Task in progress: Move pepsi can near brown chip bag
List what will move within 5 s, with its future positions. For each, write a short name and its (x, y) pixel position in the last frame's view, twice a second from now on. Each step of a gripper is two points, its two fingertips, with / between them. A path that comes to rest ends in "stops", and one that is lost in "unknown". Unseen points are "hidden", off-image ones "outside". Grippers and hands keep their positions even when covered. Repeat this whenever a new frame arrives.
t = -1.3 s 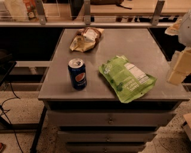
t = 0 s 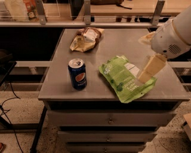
blue pepsi can: (78, 74) (78, 74) (78, 74) (78, 74) (78, 74) (78, 74) (78, 74) (78, 74) (76, 74) (75, 71) (74, 63)
robot gripper: (138, 82)/(139, 41) (127, 85)/(129, 44) (119, 88)/(120, 47) (110, 91)/(111, 50) (98, 94)/(100, 54) (88, 97)/(91, 58) (81, 95)/(87, 60) (75, 88)/(82, 64) (73, 83)/(79, 66) (71, 79)/(78, 64) (71, 71)/(77, 56)

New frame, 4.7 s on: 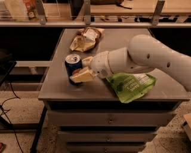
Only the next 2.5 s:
blue pepsi can: (74, 70) (75, 60) (78, 54) (81, 51) (82, 48) (82, 49)
robot gripper: (71, 78)/(77, 63) (72, 68)/(78, 53) (75, 61)/(81, 48) (77, 57)/(83, 45) (78, 54)/(84, 43) (77, 59)/(87, 38)

